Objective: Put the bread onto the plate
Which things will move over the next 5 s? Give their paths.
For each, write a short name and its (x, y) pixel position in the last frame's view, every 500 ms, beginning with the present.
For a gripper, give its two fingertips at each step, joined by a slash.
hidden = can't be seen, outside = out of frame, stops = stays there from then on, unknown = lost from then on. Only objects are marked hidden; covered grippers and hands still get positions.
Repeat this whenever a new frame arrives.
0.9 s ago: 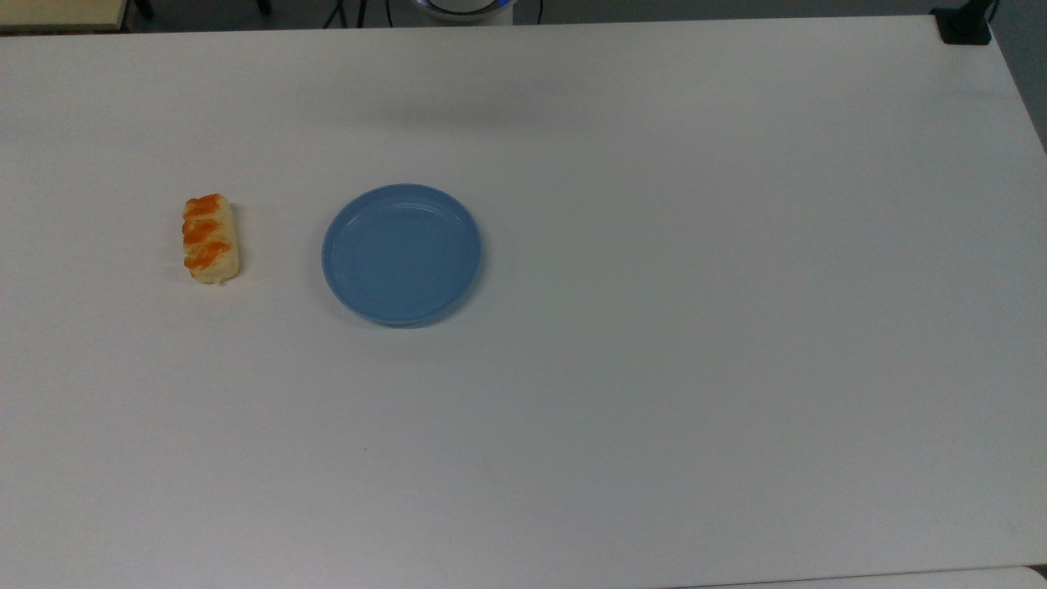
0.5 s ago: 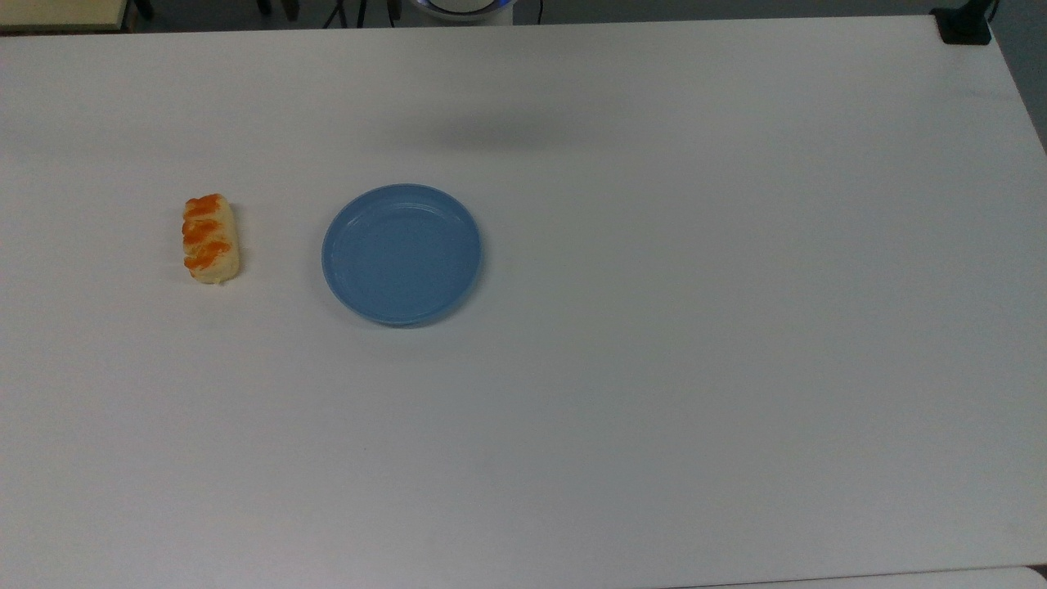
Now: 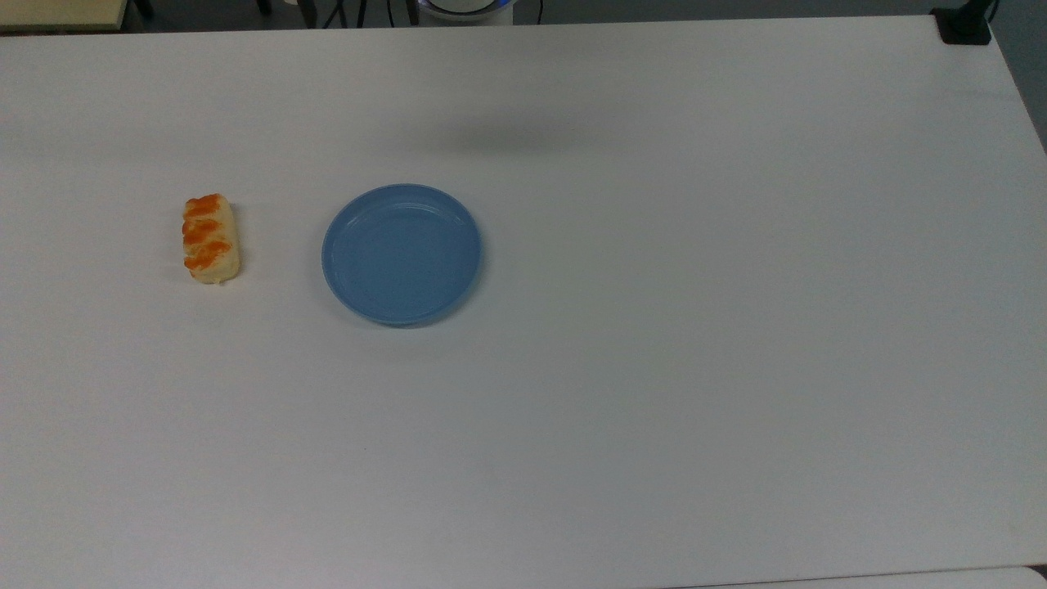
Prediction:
toasted bread roll: (211, 239) (211, 239) (211, 239) (211, 239) (211, 239) (211, 239) (210, 243) (263, 210) (425, 222) (418, 254) (406, 258)
gripper: (316, 26)/(410, 22) (320, 29)/(413, 25) (263, 30)/(355, 34) (182, 49)/(273, 50) (161, 145)/(243, 147) (163, 218)/(237, 221) (192, 253)/(238, 256) (246, 215)/(285, 213) (416, 233)/(453, 234) (399, 261)/(435, 263) (358, 259)/(422, 266)

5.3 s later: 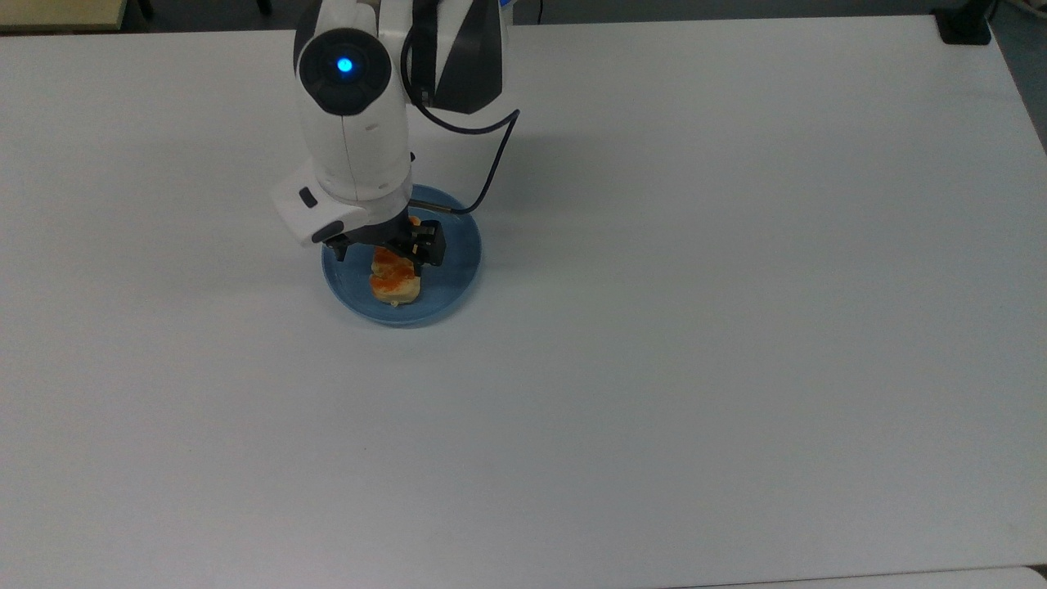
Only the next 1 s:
gripper: (346, 256)/(416, 269) (320, 140)/(399, 168) (314, 46)/(399, 71)

